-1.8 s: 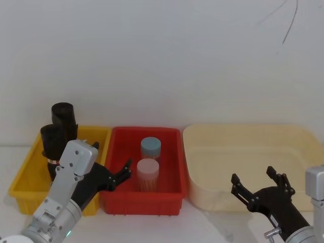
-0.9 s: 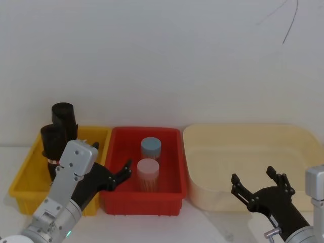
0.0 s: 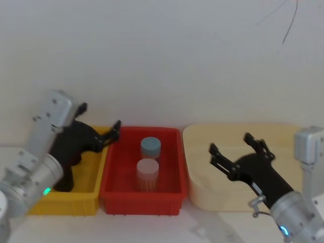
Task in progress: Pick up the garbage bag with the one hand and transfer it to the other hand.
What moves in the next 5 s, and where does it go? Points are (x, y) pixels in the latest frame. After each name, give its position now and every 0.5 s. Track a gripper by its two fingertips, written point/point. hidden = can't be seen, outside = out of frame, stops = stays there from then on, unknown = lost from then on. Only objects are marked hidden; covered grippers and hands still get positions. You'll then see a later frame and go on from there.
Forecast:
left gripper: (85, 105)/(119, 122) (23, 94)/(58, 119) (0, 104)/(28, 117) (0, 111)/(32, 124) (14, 117)/(46, 130) (29, 125)/(53, 143) (36, 130)/(60, 147) (40, 132)/(64, 147) (45, 133)/(68, 147) (47, 134)/(71, 147) (48, 134)/(70, 146)
right gripper: (212, 145)/(247, 134) (157, 127)/(191, 113) (133, 130)/(167, 113) (130, 139)/(163, 121) (130, 147)/(161, 128) (130, 157)/(160, 138) (131, 163)/(160, 144) (131, 167)/(159, 148) (132, 170)/(159, 151) (132, 173)/(158, 155) (132, 174)/(156, 157)

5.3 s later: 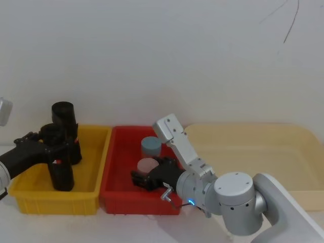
black garbage bag roll: (58, 157) (58, 157) (58, 157) (57, 157) (57, 157) (51, 138) (68, 98) (111, 74) (167, 72) (208, 72) (227, 76)
pink-lidded toothpick jar: (148, 175) (147, 175) (147, 175) (147, 175) (146, 176) (148, 158) (170, 124) (211, 108) (254, 113) (276, 130) (269, 165)
left gripper: (49, 134)/(68, 145) (52, 136)/(64, 144) (52, 136)/(64, 144) (51, 136)/(63, 144) (51, 136)/(63, 144) (43, 115)/(54, 124) (57, 73)/(66, 84) (99, 48)/(108, 60) (158, 45)/(166, 56) (201, 44)/(208, 55) (220, 47)/(228, 58)
right gripper: (133, 172)/(153, 158) (134, 171)/(152, 159) (134, 171)/(152, 159) (133, 171)/(152, 159) (133, 171)/(152, 159) (135, 153)/(155, 140) (157, 117)/(178, 104) (198, 99)/(222, 89) (240, 103)/(267, 95) (265, 108)/(296, 101) (264, 114)/(300, 106)

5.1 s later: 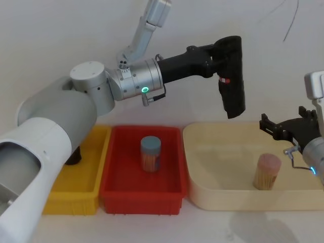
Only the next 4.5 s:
black garbage bag roll: (231, 76) (233, 77) (235, 78) (235, 78) (234, 78) (233, 77) (231, 76) (234, 74) (251, 97) (275, 159)
left gripper: (224, 47)/(232, 59) (227, 47)/(235, 59) (229, 48)/(237, 60) (229, 48)/(237, 60) (228, 47)/(237, 60) (228, 46)/(238, 60) (228, 45)/(240, 61) (228, 45)/(245, 62) stops
right gripper: (264, 115)/(301, 107) (247, 116)/(282, 103) (231, 116)/(266, 98) (224, 100)/(259, 87) (219, 91)/(252, 80) (215, 84)/(245, 75) (213, 78)/(240, 72) (218, 76)/(243, 70) (237, 73)/(267, 67) (266, 68)/(304, 64)

